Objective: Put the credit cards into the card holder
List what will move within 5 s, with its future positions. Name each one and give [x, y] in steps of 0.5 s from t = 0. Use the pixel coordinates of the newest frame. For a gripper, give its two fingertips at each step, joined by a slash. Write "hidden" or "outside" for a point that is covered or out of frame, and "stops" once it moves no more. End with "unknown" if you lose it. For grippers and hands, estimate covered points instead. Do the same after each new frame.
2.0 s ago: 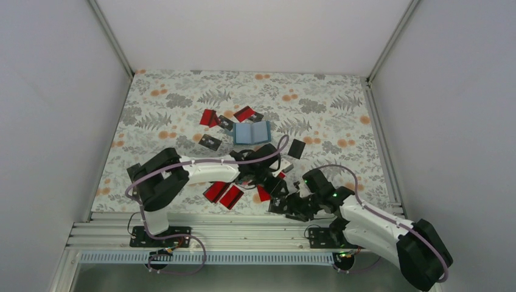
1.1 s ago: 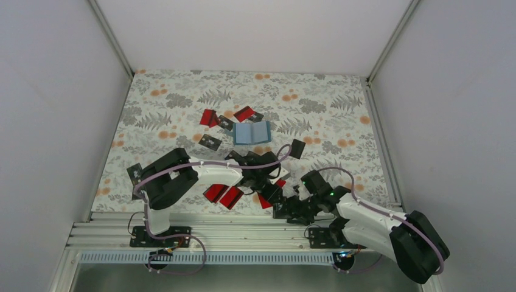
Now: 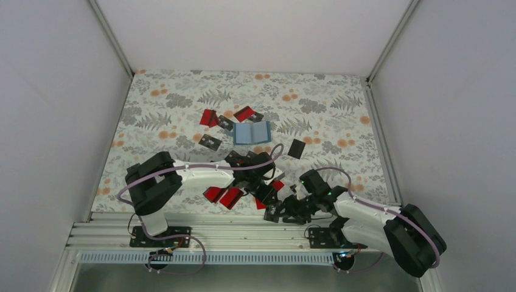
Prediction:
black credit card: [272, 211] [272, 211] [271, 211] [269, 211] [268, 210] [266, 209] [262, 200] [261, 174] [261, 139] [258, 113] [257, 108]
robot's left gripper: [269, 196]/[276, 202] [262, 208]/[269, 213] [265, 213]/[271, 218] [270, 217]/[274, 221] [269, 218]/[272, 221] [268, 216]/[271, 219] [270, 189]/[274, 191] [249, 156]/[255, 158] [240, 133]/[245, 133] [245, 117]/[248, 117] [249, 112]/[251, 112]
robot's right gripper: [275, 214]/[284, 220] [273, 215]/[281, 220] [273, 215]/[280, 220] [272, 213]/[277, 217] [273, 211]/[275, 212] [271, 209]/[271, 209] [269, 200]/[270, 201] [272, 175]/[272, 175] [270, 136]/[271, 136] [268, 115]/[269, 115] [268, 113]/[268, 114]

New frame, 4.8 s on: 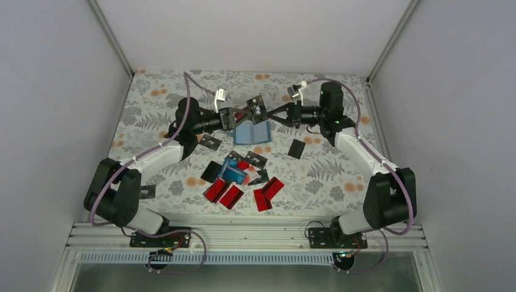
black credit card: [257, 109] [256, 107] [248, 105] [243, 112] [243, 123] [247, 127] [249, 129] stops
robot's left gripper: [248, 114]/[251, 113] [251, 110]/[252, 110] [251, 107]/[251, 107] [237, 118]/[237, 118] [238, 121]/[239, 121] [243, 124]/[243, 124] [245, 128]/[245, 128] [246, 131]/[246, 131] stops
robot's right gripper: [268, 114]/[268, 114] [267, 113]/[268, 113] [266, 110]/[267, 112] [263, 116]/[269, 118] [256, 126]/[259, 127] [263, 130]/[265, 131] [264, 133]/[266, 133] [263, 132]/[266, 133] [268, 132]/[271, 133] stops

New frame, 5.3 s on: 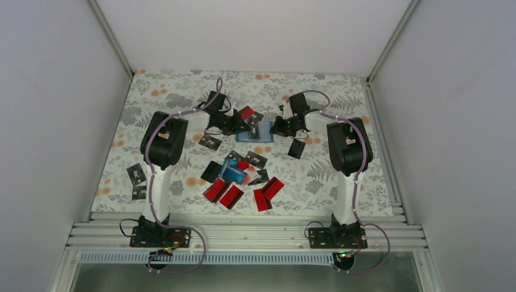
robot's left gripper: [250, 129]/[250, 129] [251, 134]/[251, 134] [250, 135]/[250, 135] [248, 136]/[249, 136] [252, 134]/[252, 134] [255, 133]/[255, 133] [255, 132]/[257, 131] [255, 132]/[260, 130] [241, 131]/[255, 130] [229, 152]/[245, 155] [255, 172]/[265, 177]
robot's right gripper: [271, 131]/[272, 132] [271, 132]/[272, 132] [271, 132]/[271, 132] [269, 133]/[270, 133] [268, 133]/[269, 133] [268, 133]/[269, 133] [268, 132]/[269, 132] [268, 132]/[269, 132] [267, 127]/[272, 128] [271, 162]/[278, 163] [271, 195]/[279, 197]

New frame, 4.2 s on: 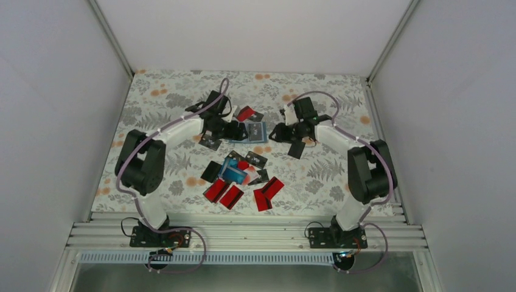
red credit card: [262, 200] [263, 201] [263, 202] [264, 203] [265, 207] [267, 210] [265, 208] [262, 203] [258, 175] [255, 148] [253, 138]
robot's left gripper: [231, 136]/[248, 137] [244, 161]/[256, 166] [259, 183]/[269, 189] [264, 191]/[273, 197] [266, 195]/[275, 201] [264, 197]/[272, 203] [263, 199]/[271, 204] [258, 192]/[267, 198] [235, 146]/[249, 150] [232, 128]/[244, 130] [236, 128]/[241, 129]
robot's right gripper: [269, 137]/[275, 138] [271, 174]/[279, 176] [271, 206]/[280, 208] [275, 216]/[284, 219] [274, 218]/[283, 222] [269, 215]/[277, 221] [268, 214]/[273, 218] [268, 208]/[269, 208] [261, 186]/[262, 186] [260, 152]/[261, 153] [259, 142]/[259, 142]

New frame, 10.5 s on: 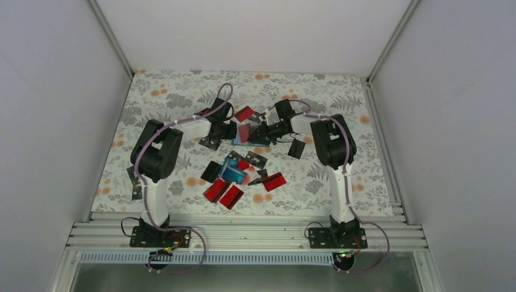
robot's right gripper: [248, 140]/[250, 142] [242, 141]/[247, 144] [246, 141]/[256, 144] [251, 134]/[255, 134] [253, 132]/[254, 132] [250, 134]/[251, 134] [247, 138]/[248, 138] [244, 134]/[245, 134] [258, 125]/[265, 125] [266, 133]/[275, 135] [265, 136]/[275, 141]

